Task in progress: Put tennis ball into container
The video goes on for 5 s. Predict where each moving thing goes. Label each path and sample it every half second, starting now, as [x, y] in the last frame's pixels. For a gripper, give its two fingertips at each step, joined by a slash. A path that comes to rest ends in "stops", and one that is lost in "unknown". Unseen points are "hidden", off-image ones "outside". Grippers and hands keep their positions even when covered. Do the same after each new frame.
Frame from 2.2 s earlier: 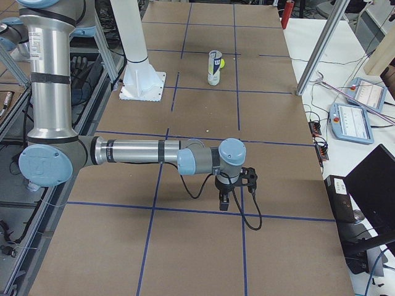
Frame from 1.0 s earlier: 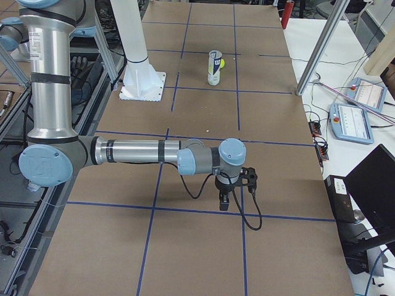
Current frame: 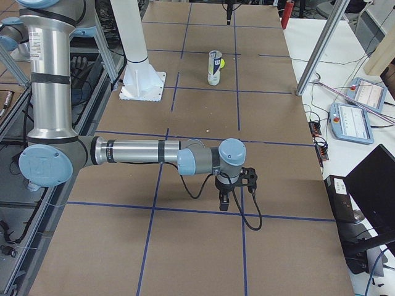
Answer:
yellow tennis ball: [220, 63] [220, 63] [220, 63] [220, 63] [221, 60] [223, 53] [224, 46] [220, 40] [215, 33] [215, 37] [216, 43]
left gripper: [228, 24]/[228, 20] [225, 47]/[225, 43] [223, 55]/[223, 51] [221, 62]/[221, 57] [221, 63]/[221, 58] [223, 56]/[223, 52] [224, 49]/[224, 45] [220, 43]/[219, 38] [216, 38]/[215, 32] [217, 42]/[215, 36] [217, 47]/[216, 42]

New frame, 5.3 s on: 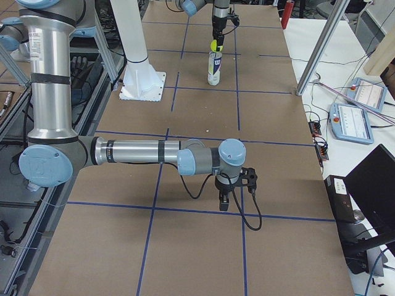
yellow tennis ball: [217, 46] [216, 50] [216, 54] stops

